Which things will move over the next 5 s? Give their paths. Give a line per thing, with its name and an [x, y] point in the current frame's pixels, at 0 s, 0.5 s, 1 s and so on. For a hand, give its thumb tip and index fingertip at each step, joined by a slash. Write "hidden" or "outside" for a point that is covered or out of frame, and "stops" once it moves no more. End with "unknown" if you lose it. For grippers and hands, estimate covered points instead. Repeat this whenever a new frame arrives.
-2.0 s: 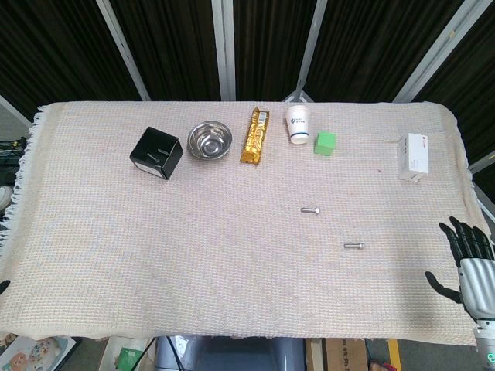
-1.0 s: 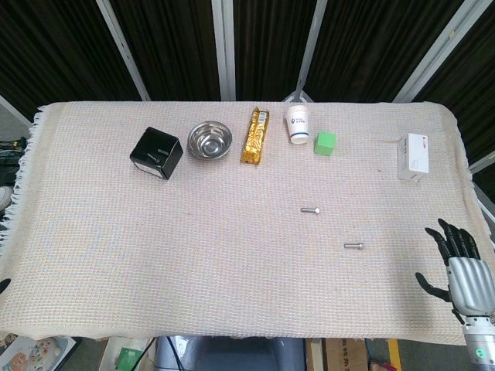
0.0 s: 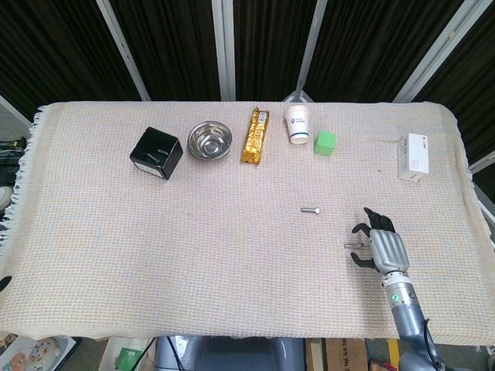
silver hex bolt: [354, 246] [354, 246] [354, 246] [354, 246] [354, 246] [352, 246] [355, 243] [361, 239] stops
right robot hand: [352, 254]/[353, 232] [351, 254]/[353, 238] [347, 252]/[348, 239] [345, 249]/[347, 240] [347, 248]/[349, 243] [345, 248]/[347, 243] [350, 244]/[353, 238] [358, 240]/[360, 234] [361, 241]/[364, 235] stops

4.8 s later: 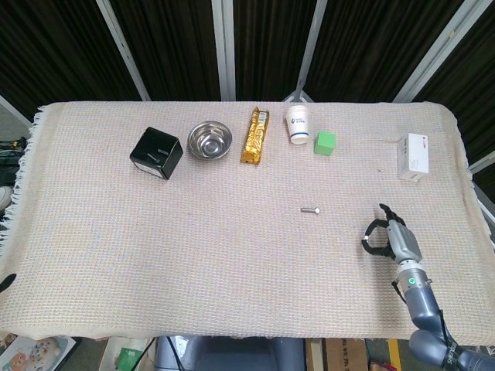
right robot hand: [364, 241]/[367, 235] [364, 242]/[367, 236] [362, 245]/[364, 230] [348, 242]/[353, 206] [316, 228]/[320, 194] [302, 219]/[305, 192] [301, 215]/[306, 198] [301, 216]/[305, 202] [302, 215]/[305, 205] stops

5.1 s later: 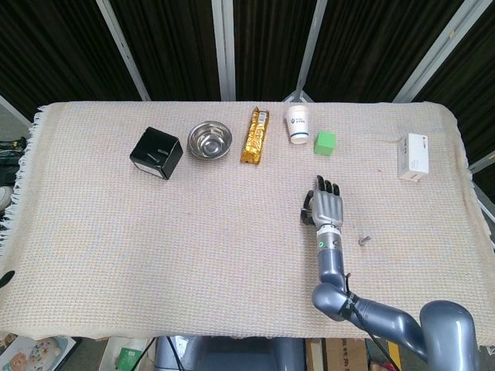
right robot hand: [302, 213]/[305, 208] [302, 213]/[305, 209] [302, 213]/[305, 209] [299, 212]/[302, 206] [300, 207]/[302, 202] [301, 205]/[304, 199] [302, 203]/[304, 198] [302, 204]/[305, 198] [303, 205]/[305, 200] [303, 207]/[305, 198] [300, 206]/[302, 191]

